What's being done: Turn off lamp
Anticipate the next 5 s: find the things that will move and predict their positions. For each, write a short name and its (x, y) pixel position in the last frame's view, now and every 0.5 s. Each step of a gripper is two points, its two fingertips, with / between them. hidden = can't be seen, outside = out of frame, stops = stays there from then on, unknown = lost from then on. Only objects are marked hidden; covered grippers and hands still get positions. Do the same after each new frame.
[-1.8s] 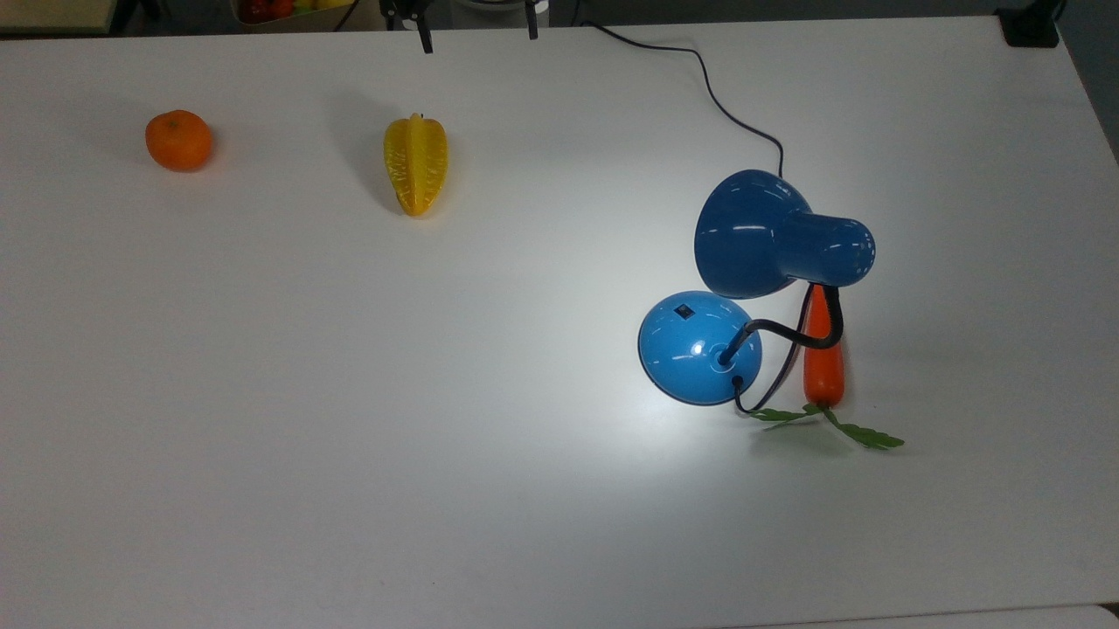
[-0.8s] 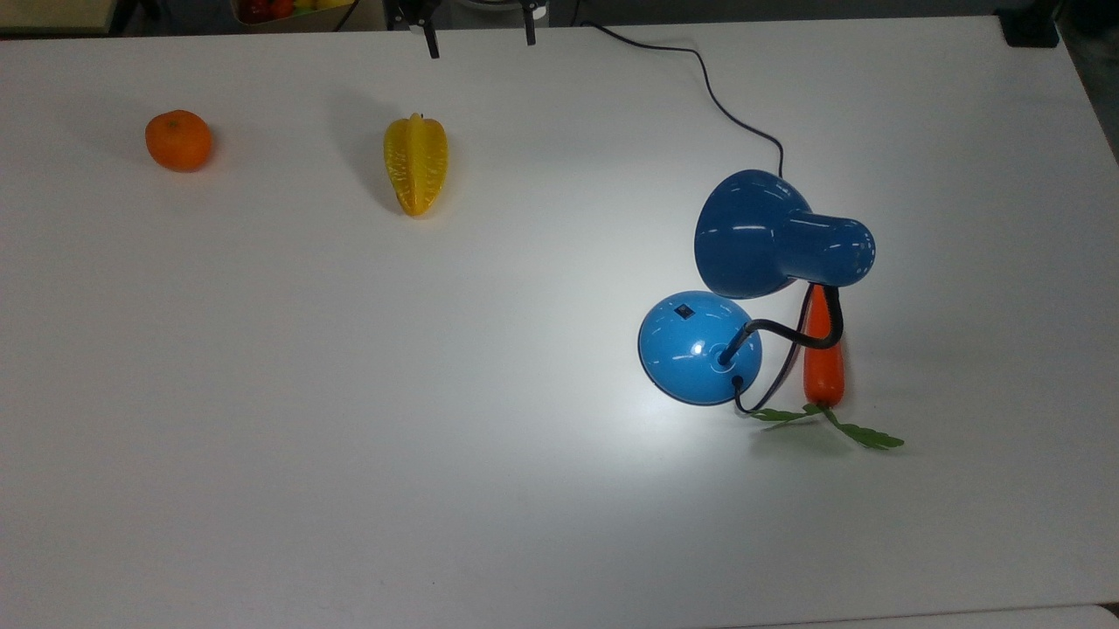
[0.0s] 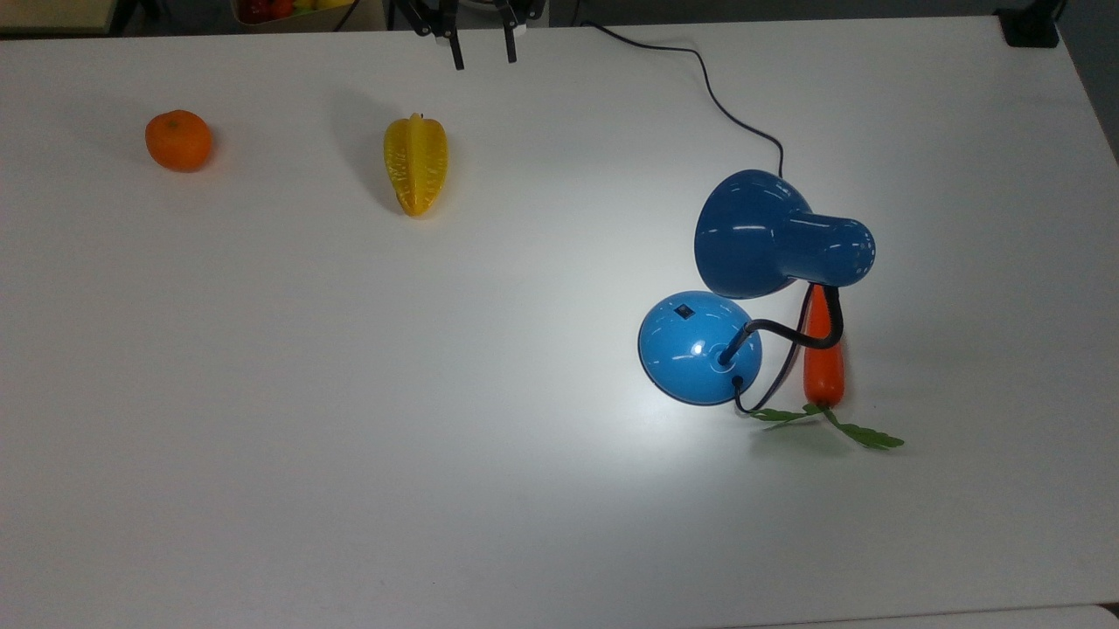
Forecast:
gripper: (464, 65)/(511, 60) (491, 68)/(499, 67) (514, 74)/(515, 73) (531, 86)/(531, 85) (576, 146)/(577, 146) (600, 193)/(601, 193) (640, 230)/(641, 230) (670, 268)/(670, 267) (678, 288)/(679, 288) (679, 300)/(680, 300) (680, 309)/(681, 309)

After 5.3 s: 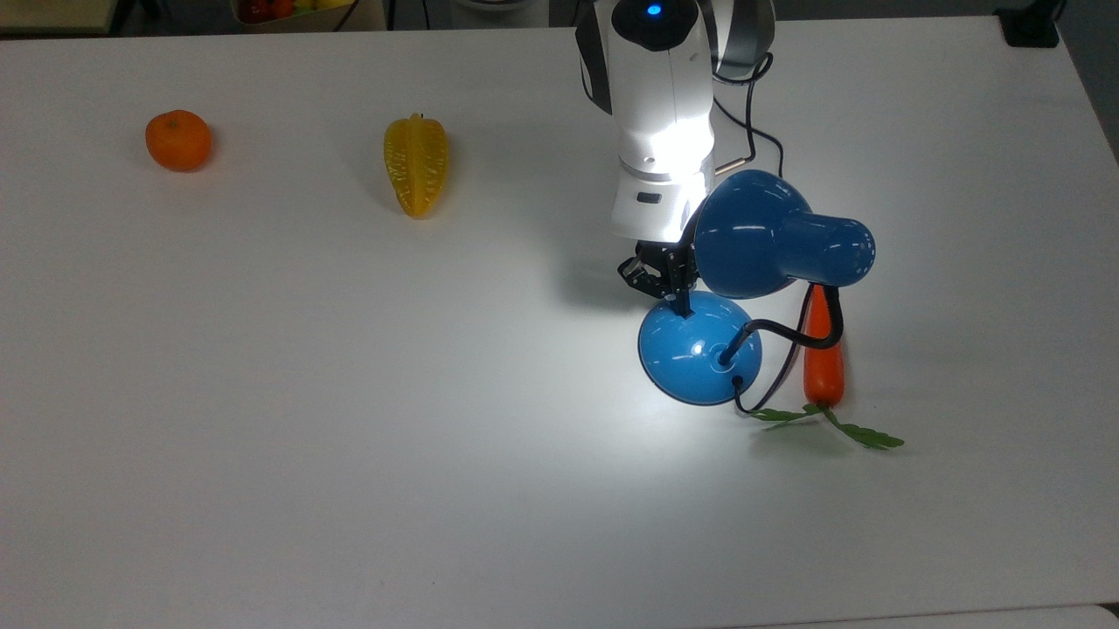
gripper: (679, 312)/(680, 312) (679, 312)/(680, 312) (678, 311)/(678, 311) (672, 300)/(672, 300) (646, 226)/(654, 223) (578, 134)/(644, 107) (520, 33)/(606, 12) (448, 6)/(540, 1) (419, 17)/(514, 7) (413, 51)/(509, 41) (414, 51)/(510, 42)

